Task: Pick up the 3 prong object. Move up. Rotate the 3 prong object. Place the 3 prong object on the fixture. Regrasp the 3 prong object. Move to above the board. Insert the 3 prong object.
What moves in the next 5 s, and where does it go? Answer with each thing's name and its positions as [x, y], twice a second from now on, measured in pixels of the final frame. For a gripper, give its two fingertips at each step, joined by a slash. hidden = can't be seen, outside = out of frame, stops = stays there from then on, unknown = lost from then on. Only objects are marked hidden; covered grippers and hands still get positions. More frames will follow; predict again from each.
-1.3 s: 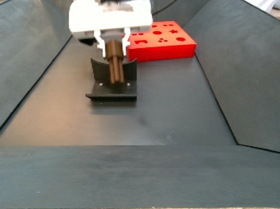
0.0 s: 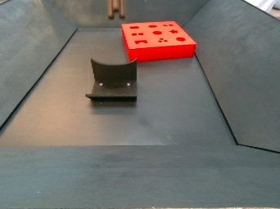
brown three-prong object: [115, 2] hidden hidden hidden hidden hidden [168, 2] [169, 4] [167, 9] [164, 15] [163, 20]
gripper: outside outside outside outside outside outside outside outside [162, 7]/[172, 9] [159, 11]/[168, 14] [157, 19]/[166, 22]

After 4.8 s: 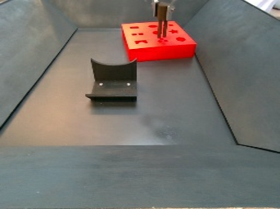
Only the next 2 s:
brown three-prong object: [162, 19] [164, 23] [168, 23] [167, 26] [166, 28]
gripper: [157, 15]/[166, 18] [159, 19]/[168, 22] [163, 20]/[172, 22] [159, 20]/[168, 23] [161, 26]/[170, 29]

